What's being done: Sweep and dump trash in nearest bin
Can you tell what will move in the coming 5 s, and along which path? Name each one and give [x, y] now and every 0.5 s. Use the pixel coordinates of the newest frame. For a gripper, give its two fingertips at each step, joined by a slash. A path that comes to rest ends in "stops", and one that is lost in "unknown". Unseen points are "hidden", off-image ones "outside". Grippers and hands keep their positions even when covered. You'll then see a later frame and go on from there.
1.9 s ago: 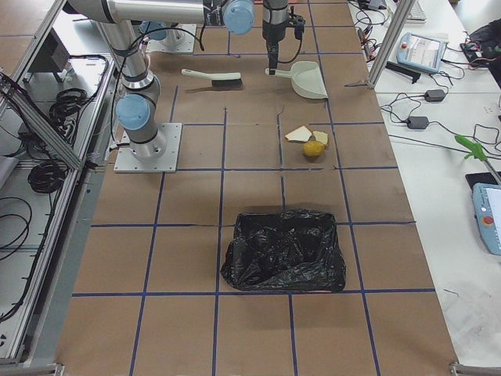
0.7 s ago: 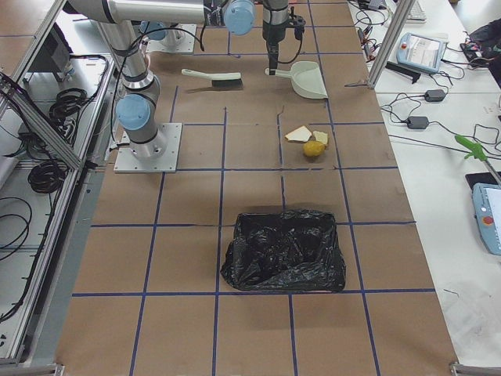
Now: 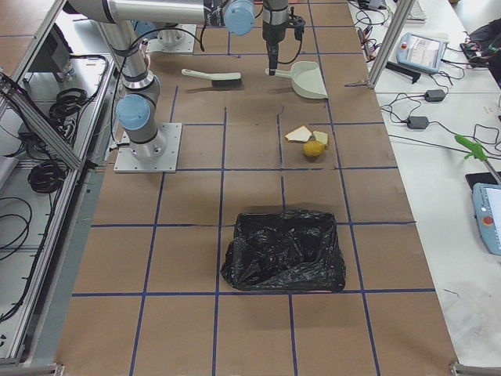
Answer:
robot's left gripper: [239, 16]/[241, 29] [219, 31]/[221, 44] [209, 42]/[211, 53] [205, 45]/[206, 56] [206, 53]/[206, 64] [207, 63]/[206, 75] [201, 64]/[202, 76] [199, 66]/[203, 77] [200, 67]/[200, 79] [198, 70]/[198, 80] [196, 73]/[195, 81]

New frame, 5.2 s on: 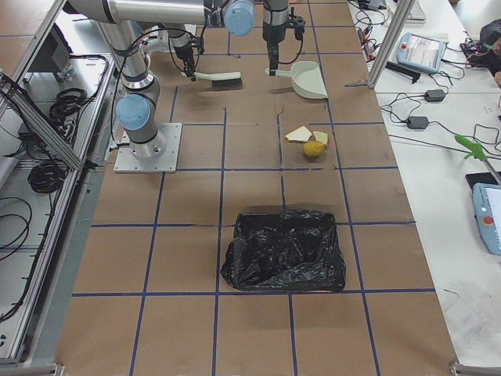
pale hand brush with black bristles: [215, 78] [215, 78] [217, 74] [223, 61] [235, 49] [245, 39] [252, 31] [258, 23] [260, 21] stops
robot's left gripper: [195, 75]/[195, 81] [191, 77]/[191, 80] [194, 71]/[194, 74] [201, 58]/[201, 61] [211, 48]/[211, 51] [225, 34]/[225, 37] [237, 21]/[237, 25] [244, 12]/[244, 15] [245, 7]/[245, 10] stops
robot's right gripper: [271, 60]/[272, 75] [271, 60]/[272, 75] [271, 60]/[272, 75] [271, 60]/[272, 75] [271, 60]/[272, 75] [271, 59]/[272, 74] [273, 59]/[274, 75] [278, 56]/[280, 71] [285, 46]/[288, 60] [286, 39]/[289, 53] [282, 39]/[285, 51]

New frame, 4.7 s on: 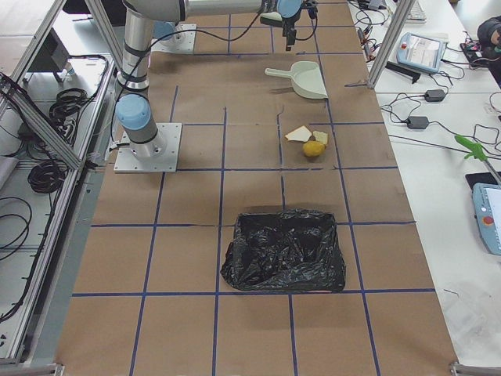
pale green dustpan: [305, 79] [305, 79] [305, 79] [305, 79] [305, 79] [305, 79] [305, 79] [305, 79] [306, 77] [311, 72] [316, 67]
robot's right gripper: [285, 38]/[288, 51] [281, 40]/[284, 53] [281, 49]/[284, 62] [288, 55]/[290, 67] [288, 62]/[290, 74] [286, 68]/[288, 80] [285, 69]/[285, 81] [285, 70]/[286, 80] [285, 74]/[285, 79] [287, 73]/[288, 77] [295, 62]/[295, 66]

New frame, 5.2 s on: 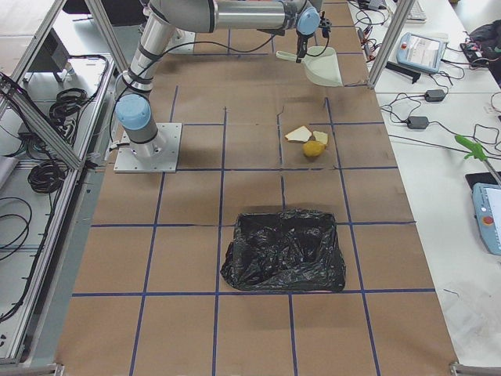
pale hand brush with black bristles: hidden hidden hidden hidden hidden [268, 49] [275, 62] [284, 78] hidden hidden hidden
pale green dustpan: [318, 65] [322, 75] [327, 85] [329, 98] [326, 120] [322, 143] [318, 160] [315, 176] stops
robot's left gripper: [242, 14]/[242, 17] [242, 14]/[242, 17] [242, 15]/[242, 17] [241, 18]/[241, 20] [240, 24]/[239, 26] [244, 38]/[243, 41] [248, 54]/[248, 57] [260, 71]/[261, 75] [271, 94]/[272, 98] [274, 105]/[275, 109] [273, 113]/[274, 117]
robot's right gripper: [298, 59]/[298, 63] [301, 61]/[302, 66] [304, 74]/[307, 79] [309, 94]/[315, 99] [312, 124]/[320, 129] [317, 154]/[326, 157] [324, 179]/[333, 181] [324, 191]/[332, 192] [319, 192]/[328, 192] stops

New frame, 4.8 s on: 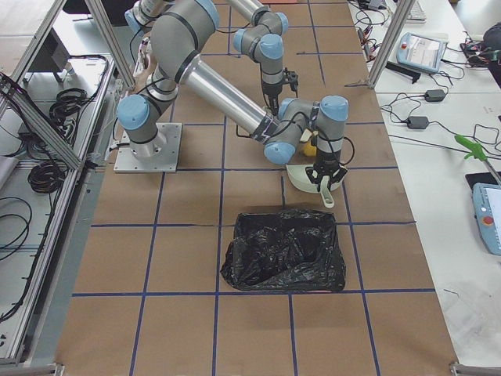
white bread slice: [298, 135] [298, 139] [298, 144] [298, 150] [298, 158] [298, 167] stops
yellow-brown potato: [313, 149] [313, 150] [313, 151] [313, 155] [314, 159] stops
robot's left gripper: [274, 110]/[275, 114] [272, 116]/[273, 121] [270, 126]/[272, 130] [266, 135]/[267, 139] [260, 142]/[261, 145] [256, 151]/[257, 153] [257, 151]/[258, 154] [265, 137]/[266, 141] [274, 128]/[275, 132] [276, 125]/[277, 130] [274, 128]/[274, 133]

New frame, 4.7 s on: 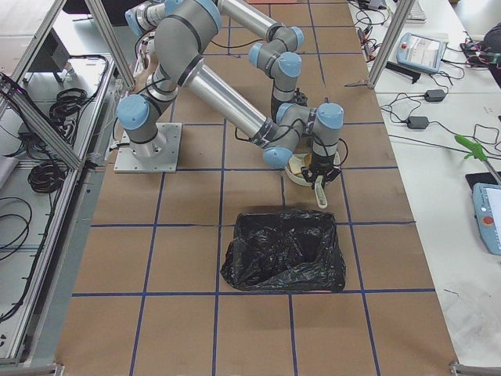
pale hand brush with black bristles: hidden hidden hidden [300, 149] [293, 146] [287, 142] [282, 139] hidden hidden hidden [254, 73]
pale green dustpan: [312, 172] [312, 172] [312, 172] [312, 171] [312, 171] [312, 170] [312, 170] [312, 168] [313, 163] [314, 158] [315, 154]
white bread slice: [299, 164] [299, 165] [300, 166] [300, 166] [299, 165] [299, 165] [299, 164] [299, 162] [300, 158] [301, 153] [302, 147]
pale yellow sponge piece: hidden hidden hidden hidden hidden hidden [312, 155] [312, 152] [313, 147] [314, 141] [315, 135]
yellow-brown potato: [314, 161] [314, 163] [314, 166] [315, 168] [315, 168] [315, 168] [315, 167] [315, 166] [315, 161] [316, 155] [317, 150]
robot's left gripper: [276, 128]/[276, 132] [273, 129]/[274, 134] [270, 140]/[270, 143] [267, 148]/[268, 151] [264, 147]/[264, 149] [253, 137]/[253, 140] [247, 134]/[248, 137] [253, 123]/[253, 127] [263, 108]/[264, 112] [253, 84]/[253, 88] [231, 70]/[232, 74]
robot's right gripper: [313, 188]/[321, 188] [313, 188]/[321, 188] [314, 188]/[322, 188] [313, 188]/[322, 188] [313, 188]/[321, 188] [313, 187]/[321, 187] [312, 187]/[321, 187] [312, 185]/[320, 185] [312, 184]/[320, 184] [312, 181]/[320, 181] [314, 171]/[322, 172]

